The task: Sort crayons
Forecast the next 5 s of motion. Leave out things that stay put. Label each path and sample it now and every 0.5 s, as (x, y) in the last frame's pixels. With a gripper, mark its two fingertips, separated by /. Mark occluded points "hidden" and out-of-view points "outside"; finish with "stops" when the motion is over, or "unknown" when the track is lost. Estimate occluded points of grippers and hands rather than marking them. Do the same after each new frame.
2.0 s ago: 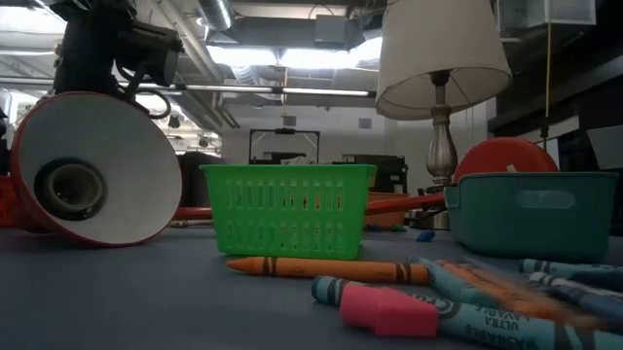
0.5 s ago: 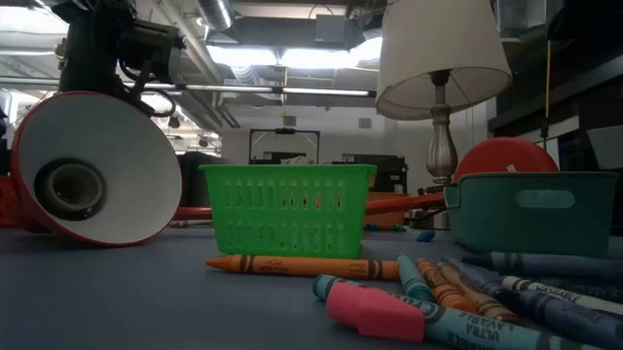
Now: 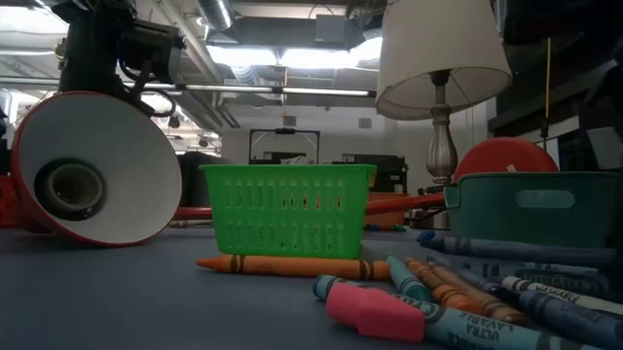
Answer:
dark blue crayon: (521, 252) (502, 178) (424, 128) hidden hidden hidden hidden hidden hidden hidden hidden
robot's right gripper: outside (606, 188)/(604, 187) (457, 106)/(458, 108) (359, 126)/(360, 127) (323, 133)/(330, 135) (348, 91)/(353, 102) (536, 135)/(513, 146) (557, 227)/(531, 223) (565, 256)/(537, 248) (551, 250)/(549, 250) (546, 238)/(546, 238)

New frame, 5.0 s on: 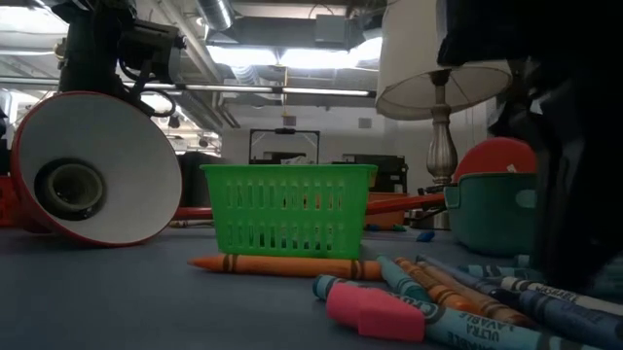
teal crayon: (547, 278) (545, 276) (543, 274) (541, 272) (541, 272) (541, 272) (540, 273) (538, 274) (529, 134) (535, 91) (516, 140)
robot's left gripper: (68, 172)/(72, 174) (68, 172)/(72, 174) (68, 172)/(72, 174) (68, 172)/(72, 174) (76, 171)/(77, 173) (115, 175)/(118, 176) (202, 155)/(205, 154) (232, 136)/(234, 134) (232, 136)/(234, 134) (230, 138)/(231, 136) (227, 140)/(229, 138)
robot's right gripper: (546, 238)/(546, 238) (514, 97)/(514, 97) (520, 88)/(519, 89) (517, 147)/(497, 156) (535, 216)/(513, 214) (537, 238)/(515, 233) (558, 292)/(536, 281) (539, 270)/(534, 268) (518, 99)/(517, 100) (518, 79)/(517, 79) (520, 128)/(519, 127)

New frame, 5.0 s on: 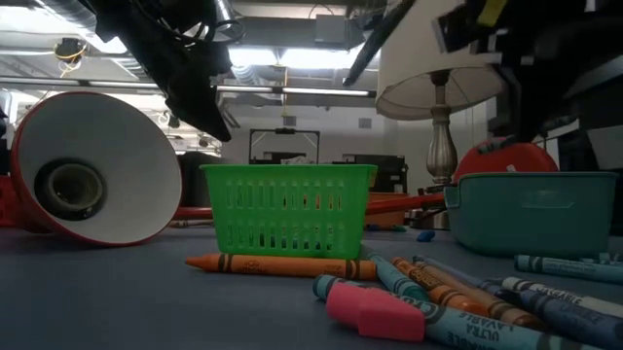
beige crayon: (191, 223) (191, 223) (191, 223) (189, 223) (181, 223) (187, 217) (229, 186) (271, 155) (311, 141) (350, 150) (364, 179)
robot's left gripper: (227, 140)/(229, 138) (220, 147)/(222, 146) (207, 192)/(209, 192) (196, 218)/(198, 219) (196, 218)/(198, 220) (197, 218)/(198, 219) (197, 219)/(198, 219) (250, 173)/(250, 173) (324, 123)/(324, 123) (357, 146)/(357, 146) (353, 163)/(356, 161)
robot's right gripper: (520, 128)/(519, 127) (508, 134)/(503, 132) (504, 136)/(496, 132) (504, 136)/(496, 132) (503, 136)/(495, 132) (506, 134)/(498, 130) (510, 114)/(501, 111) (536, 63)/(528, 63) (537, 47)/(529, 47) (529, 42)/(522, 44) (617, 38)/(595, 53)

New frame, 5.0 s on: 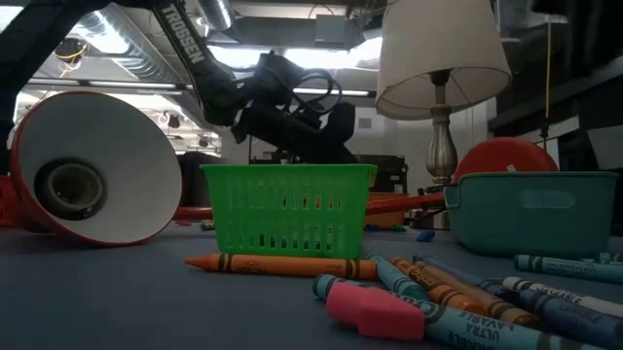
teal crayon: hidden hidden hidden hidden hidden hidden (568, 111) (533, 124) (497, 137) (490, 140) hidden
robot's left gripper: (353, 163)/(356, 161) (352, 164)/(358, 160) (352, 164)/(359, 160) (356, 159)/(363, 155) (359, 108)/(364, 104) (283, 90)/(283, 85) (231, 70)/(226, 62) (194, 35)/(181, 18) (215, 68)/(192, 47) (215, 183)/(192, 174) (223, 251)/(208, 255)
robot's right gripper: (617, 38)/(595, 53) outside outside outside outside outside (615, 93)/(611, 94) (496, 122)/(495, 123) (501, 127)/(500, 127) (505, 128)/(503, 128) (498, 127)/(491, 127)

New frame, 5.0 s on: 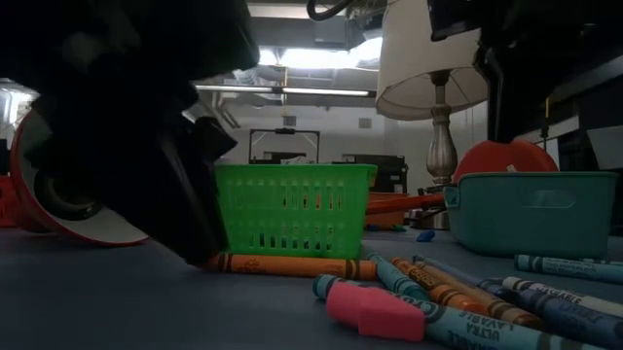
orange crayon: (283, 266) (283, 266) (307, 179) (331, 92) (347, 47) (357, 31) (368, 14) (376, 11) (467, 26) (596, 41) hidden
robot's left gripper: (223, 251)/(208, 255) (219, 274)/(210, 278) (213, 253)/(212, 253) (255, 103)/(255, 102) (305, 49)/(305, 47) (322, 16)/(322, 14) (328, 25)/(328, 23) (328, 26)/(328, 25) (326, 40)/(327, 13) (326, 40)/(327, 10) (319, 39)/(316, 9)
robot's right gripper: (498, 127)/(491, 127) (497, 125)/(491, 127) (469, 85)/(454, 102) outside outside outside outside outside outside outside outside

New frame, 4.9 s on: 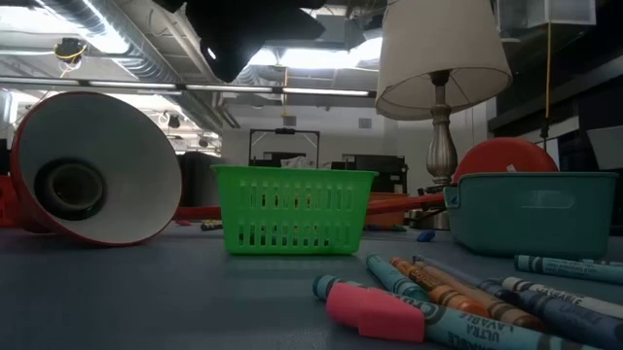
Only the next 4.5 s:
teal crayon: (456, 323) (456, 323) (456, 323) (456, 323) (456, 323) (456, 323) (456, 323) (456, 323) (456, 323) (471, 319)
robot's left gripper: (321, 28)/outside (345, 51)/(338, 8) (342, 174)/(325, 155) (341, 227)/(319, 231) (340, 213)/(308, 207) (366, 163)/(333, 161) (351, 240)/(305, 251) (340, 277)/(305, 294) (326, 290)/(307, 299) (324, 291)/(318, 294)

